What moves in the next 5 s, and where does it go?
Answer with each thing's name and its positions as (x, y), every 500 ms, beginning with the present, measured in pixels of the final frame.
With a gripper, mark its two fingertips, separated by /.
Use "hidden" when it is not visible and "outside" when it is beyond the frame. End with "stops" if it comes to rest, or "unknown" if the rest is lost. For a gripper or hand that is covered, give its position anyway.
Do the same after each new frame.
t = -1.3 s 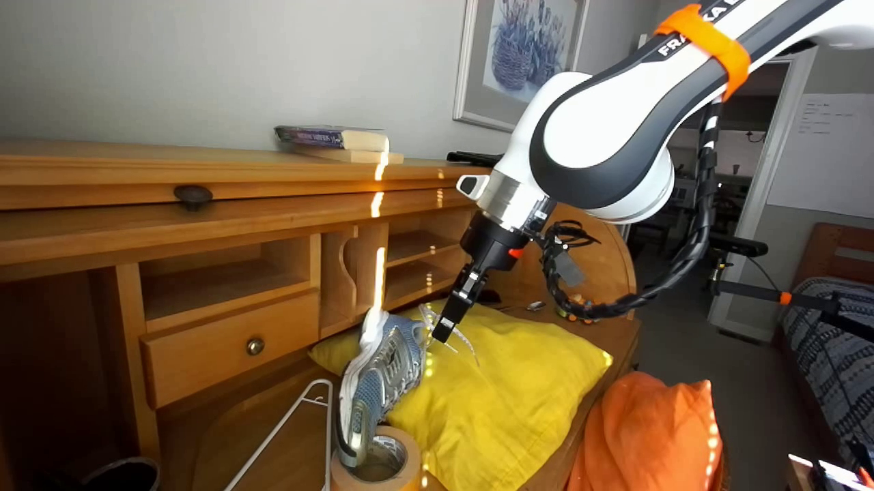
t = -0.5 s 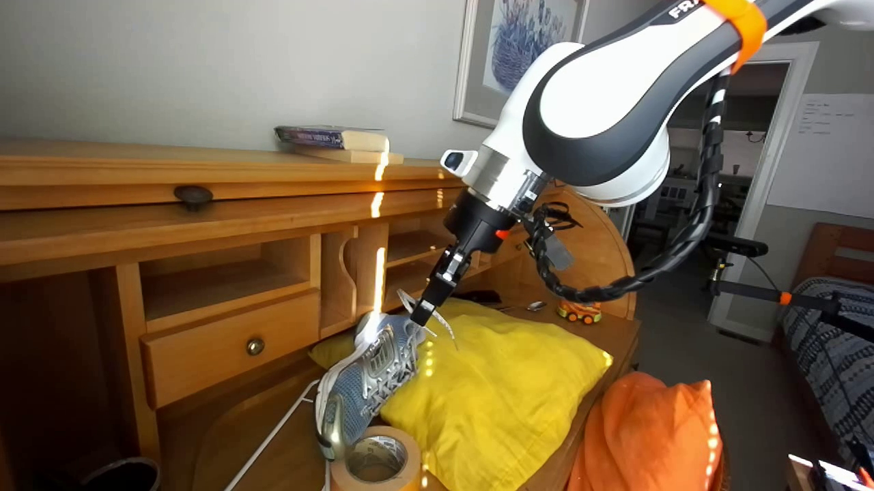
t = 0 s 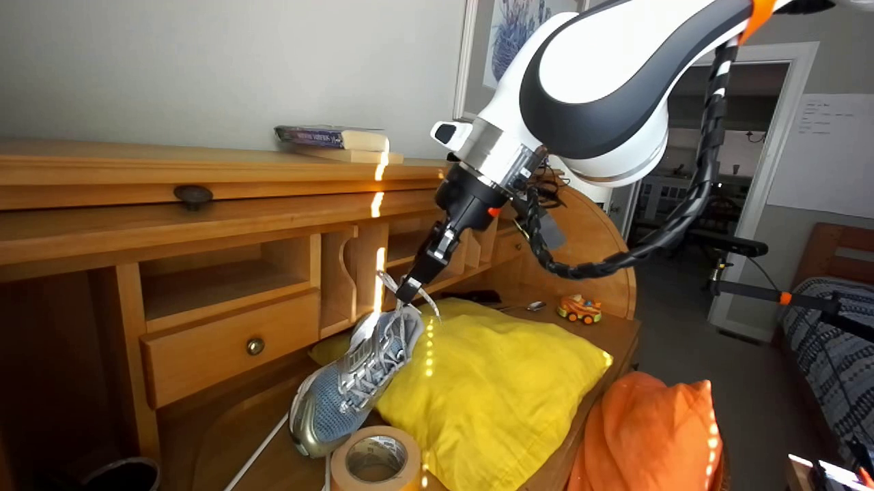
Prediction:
blue and white sneaker: (355, 381) (363, 379) (370, 377) (378, 375) (385, 374) (397, 350) (452, 342) (465, 302) (496, 285) (520, 271) (526, 254)
gripper: (403, 299)/(403, 300) (393, 271)/(393, 272) (386, 255)/(386, 256) (389, 232)/(388, 233) (400, 199)/(400, 199) (428, 171)/(429, 172) (467, 146)/(467, 146) (497, 107)/(498, 107) (539, 77)/(541, 77) (555, 93)/(557, 93) (548, 91)/(549, 91)

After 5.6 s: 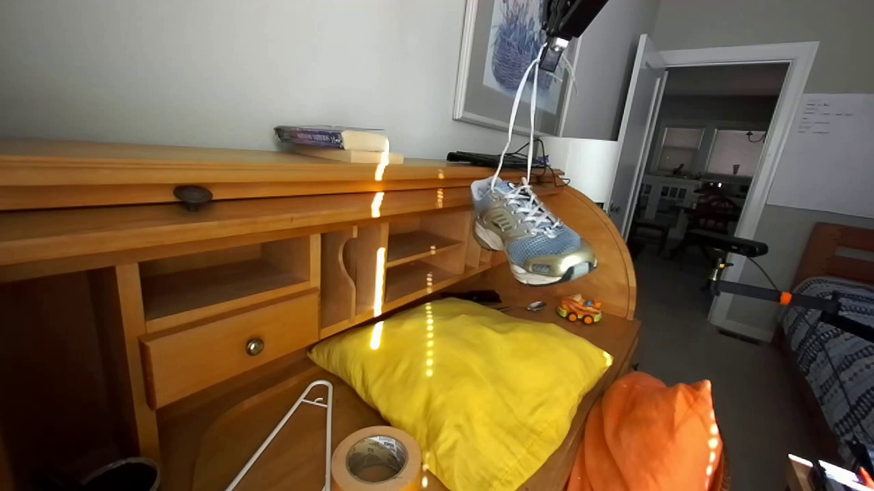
blue and white sneaker: (533, 233) (490, 197) (503, 161) (505, 144) (502, 138) (487, 136) (483, 141) (484, 131) (484, 119) (480, 120) (473, 143)
gripper: (545, 70)/(546, 70) (541, 40)/(542, 40) (540, 3)/(540, 3) outside outside outside outside outside outside outside (497, 19)/(497, 20)

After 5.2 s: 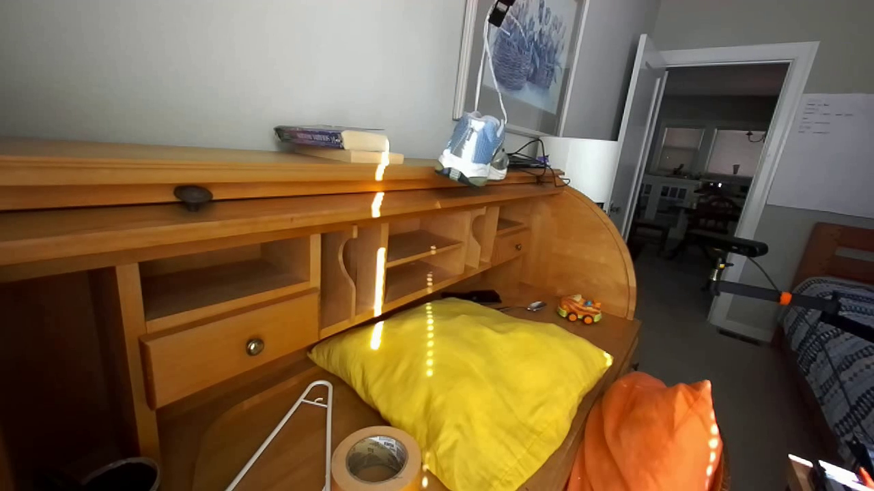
blue and white sneaker: (474, 150) (461, 145) (466, 142) (457, 137) (452, 139) (447, 141) (443, 142) (438, 141) (432, 137) (423, 133) (422, 136)
gripper: (496, 21)/(496, 22) (490, 12)/(490, 12) (488, 5)/(489, 6) outside outside (461, 9)/(462, 10) (453, 2)/(453, 3) (442, 18)/(442, 19) (440, 16)/(441, 17) (431, 7)/(431, 8) (422, 26)/(422, 27)

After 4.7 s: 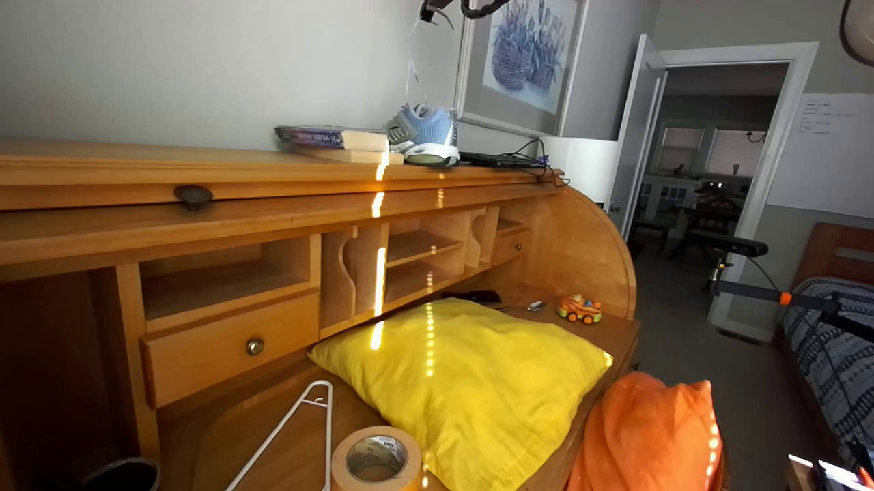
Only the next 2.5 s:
gripper: (426, 16)/(426, 17) (421, 20)/(422, 24) outside outside/(440, 6) (487, 39)/(469, 36) (532, 112)/(512, 101)

